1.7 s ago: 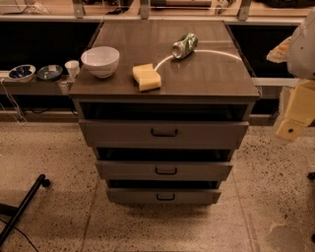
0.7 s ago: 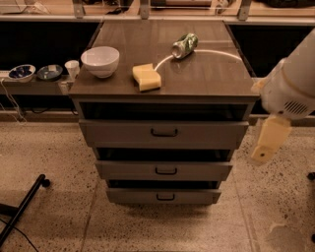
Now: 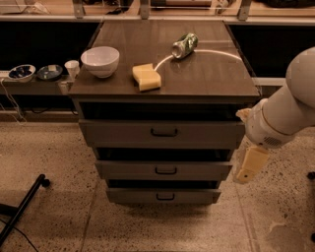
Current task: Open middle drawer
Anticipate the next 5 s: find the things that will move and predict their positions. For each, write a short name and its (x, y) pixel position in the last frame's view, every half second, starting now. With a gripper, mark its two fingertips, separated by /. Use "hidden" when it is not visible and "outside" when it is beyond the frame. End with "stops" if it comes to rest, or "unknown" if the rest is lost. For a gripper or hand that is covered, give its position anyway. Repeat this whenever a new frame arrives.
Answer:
robot gripper: (237, 114)/(238, 182) (233, 118)/(234, 184) (228, 130)/(225, 192) (224, 143)/(219, 202) (223, 151)/(222, 206) (221, 157)/(225, 209) (221, 160)/(228, 212) (210, 159)/(218, 208) (200, 157)/(208, 204) (191, 155)/(198, 200) (186, 157)/(190, 193)

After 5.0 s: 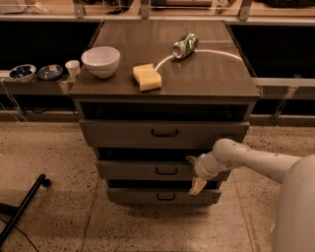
grey drawer with black handle: (164, 165) (164, 167) (164, 169) (164, 171) (164, 171) (164, 171) (164, 171) (164, 171) (164, 172) (164, 173) (164, 177)
robot gripper: (186, 157)/(190, 193) (186, 161)/(190, 195) (190, 170)/(196, 205) (194, 182)/(204, 219) (195, 183)/(209, 226) (195, 178)/(211, 229) (193, 170)/(208, 220) (193, 160)/(204, 207) (194, 164)/(201, 201) (196, 172)/(199, 199) (198, 178)/(204, 207)

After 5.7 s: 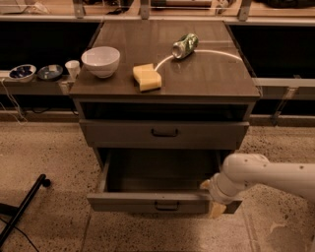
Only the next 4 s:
grey drawer with black handle: (165, 182) (165, 182) (165, 182) (165, 182) (165, 184) (164, 186) (164, 190) stops
robot gripper: (200, 187)/(211, 217) (199, 176)/(207, 206) (193, 166)/(197, 187) (192, 175)/(194, 183) (190, 184)/(192, 188) (189, 194)/(190, 199) (188, 202)/(190, 207) (192, 199)/(195, 205) (196, 196)/(200, 204)

